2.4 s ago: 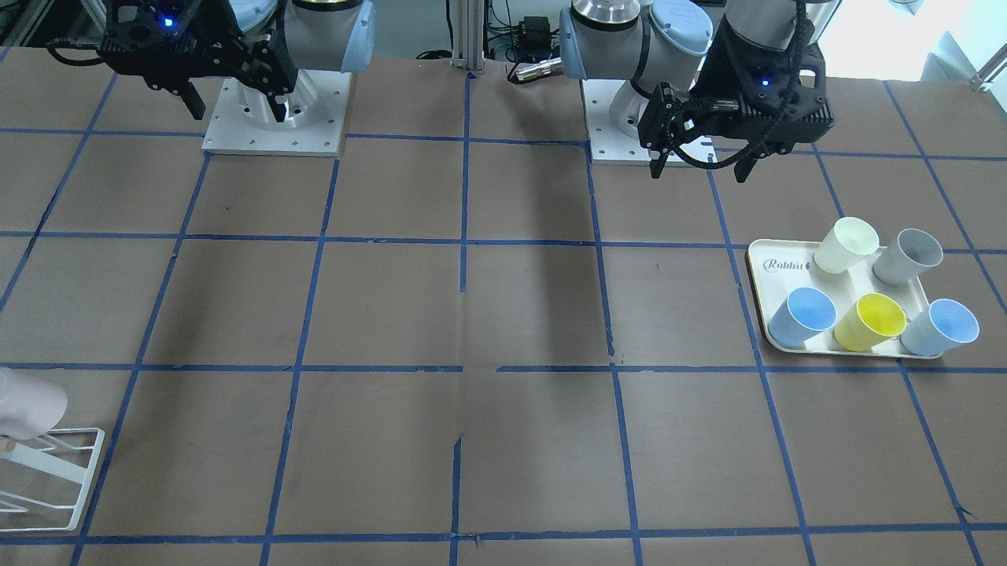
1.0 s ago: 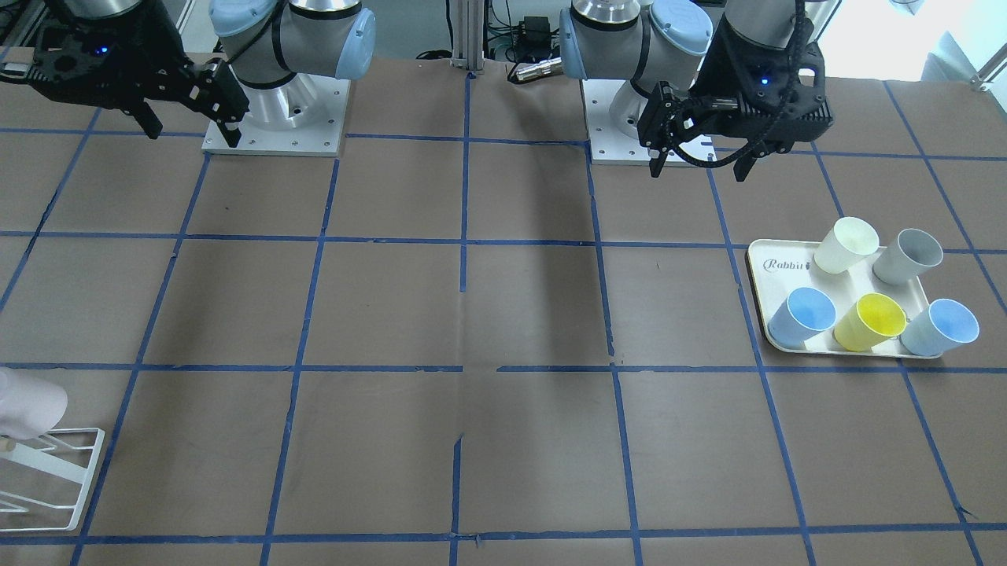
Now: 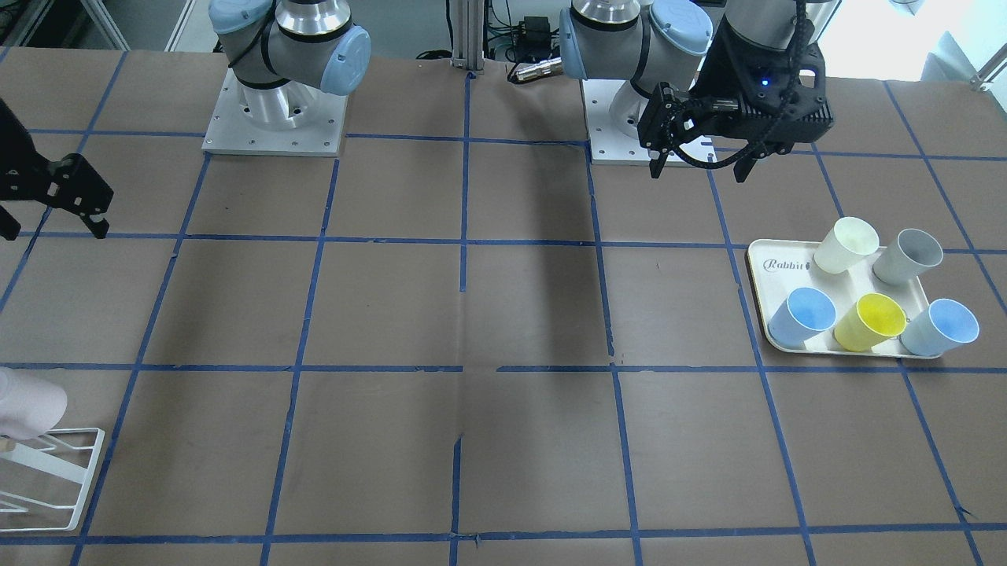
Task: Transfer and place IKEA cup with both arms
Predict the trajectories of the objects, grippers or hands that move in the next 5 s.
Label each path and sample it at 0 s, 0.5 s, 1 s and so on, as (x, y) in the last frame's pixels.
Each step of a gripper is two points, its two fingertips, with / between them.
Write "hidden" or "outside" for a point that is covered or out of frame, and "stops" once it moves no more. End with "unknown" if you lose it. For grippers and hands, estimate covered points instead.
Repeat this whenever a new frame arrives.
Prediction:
pale pink cup: (25, 402) (25, 402) (25, 402) (25, 402) (25, 402) (25, 402) (24, 404) (22, 404) (13, 369) (4, 334) (71, 305)
robot's right gripper: (102, 233)/(20, 235) (37, 295)/outside (34, 338)/outside (45, 372)/outside (47, 378)/outside (47, 381)/outside (42, 387)/outside (30, 388)/outside outside outside (72, 279)/(7, 288)

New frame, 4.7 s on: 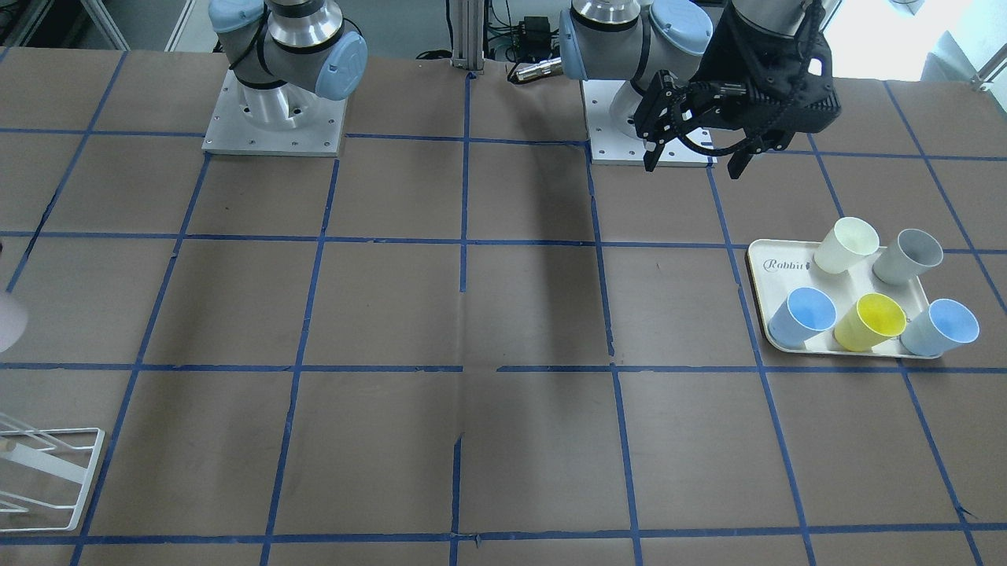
pale pink cup: (0, 318) (130, 294) (236, 257) (340, 219) (443, 181) (468, 165) (477, 153) (483, 146) (489, 144) (495, 141) (497, 139)
robot's left gripper: (727, 174)/(651, 167) (711, 164)/(646, 147) (652, 168)/(611, 136) (593, 179)/(570, 143) (561, 180)/(554, 138) (555, 186)/(562, 143) (551, 194)/(560, 152) (523, 178)/(526, 133) (519, 177)/(524, 135) (512, 169)/(514, 145) (511, 161)/(511, 153)
robot's right gripper: outside (144, 275)/(84, 282) (290, 260)/(235, 262) (413, 205)/(367, 215) (457, 160)/(425, 180) (456, 152)/(444, 169) (461, 138)/(455, 156) (475, 129)/(466, 147) stops

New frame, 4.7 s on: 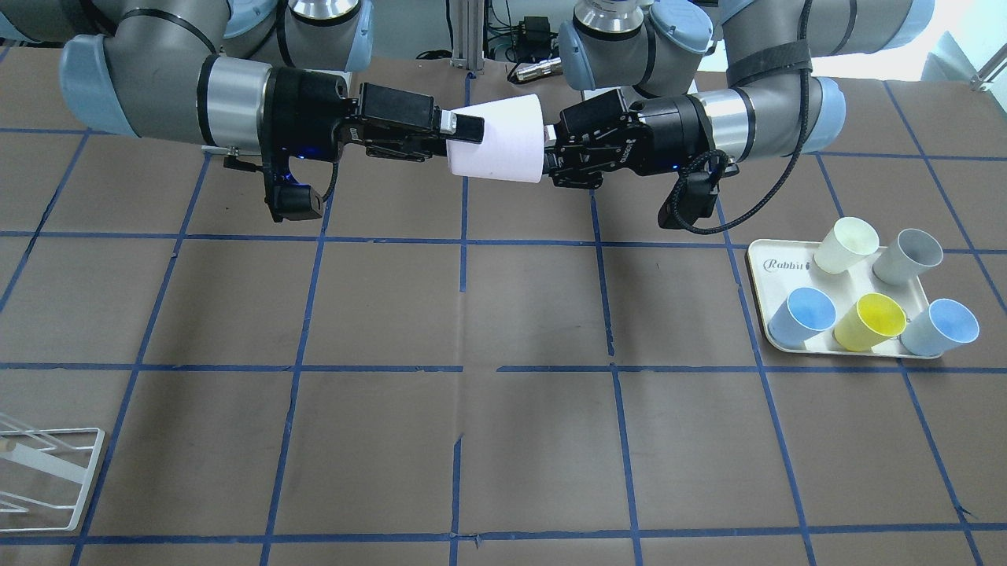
pale pink cup: (497, 140) (497, 138) (506, 147) (515, 156) (562, 172) (662, 193) (748, 201) (785, 212) (790, 224) (791, 233) (790, 236)
robot's left gripper: (511, 168)/(514, 146) (511, 157)/(511, 155) (511, 149)/(511, 147) (521, 155)/(521, 153) (581, 183)/(579, 182) (696, 195)/(694, 194) (789, 200)/(787, 199) (814, 216)/(812, 215) (814, 227)/(812, 226) (817, 236)/(815, 236) (816, 239)/(814, 238)
robot's right gripper: (481, 130)/(473, 145) (481, 130)/(472, 145) (467, 133)/(457, 151) (378, 175)/(385, 184) (318, 223)/(304, 215) (280, 212)/(244, 192) (275, 187)/(213, 166) (285, 179)/(216, 164) (285, 166)/(216, 151) (276, 165)/(206, 150) (270, 166)/(199, 151)

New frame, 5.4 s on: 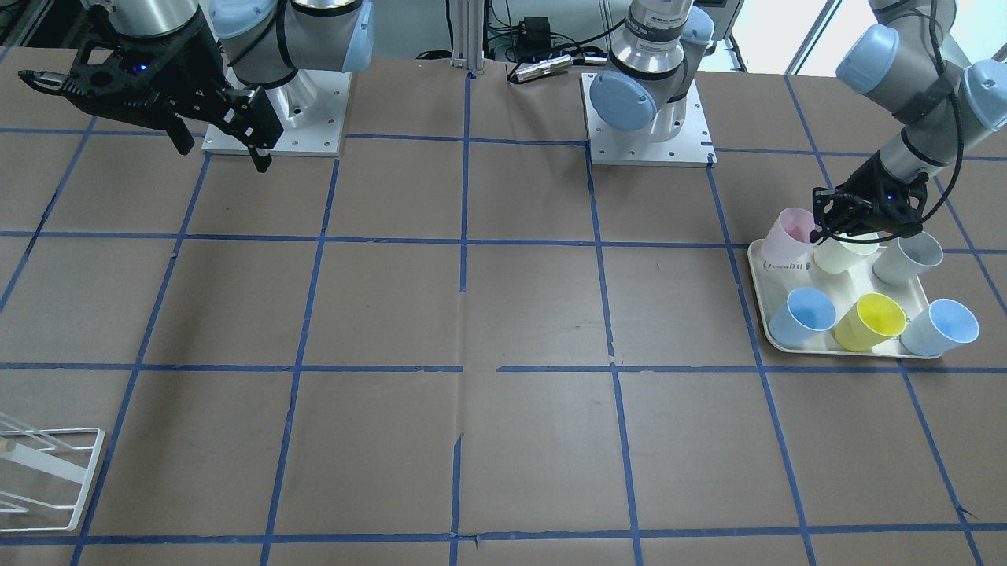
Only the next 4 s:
robot's left gripper: (813, 240)/(811, 240) (809, 242)/(808, 241) (809, 242)/(806, 241) (818, 244)/(797, 235) (838, 236)/(810, 226) (839, 216)/(795, 204) (792, 196)/(724, 189) (763, 188)/(687, 187) (733, 182)/(656, 181)
robot's right gripper: (263, 167)/(192, 151) (266, 162)/(196, 147) (275, 159)/(206, 146) (274, 158)/(204, 146) stops

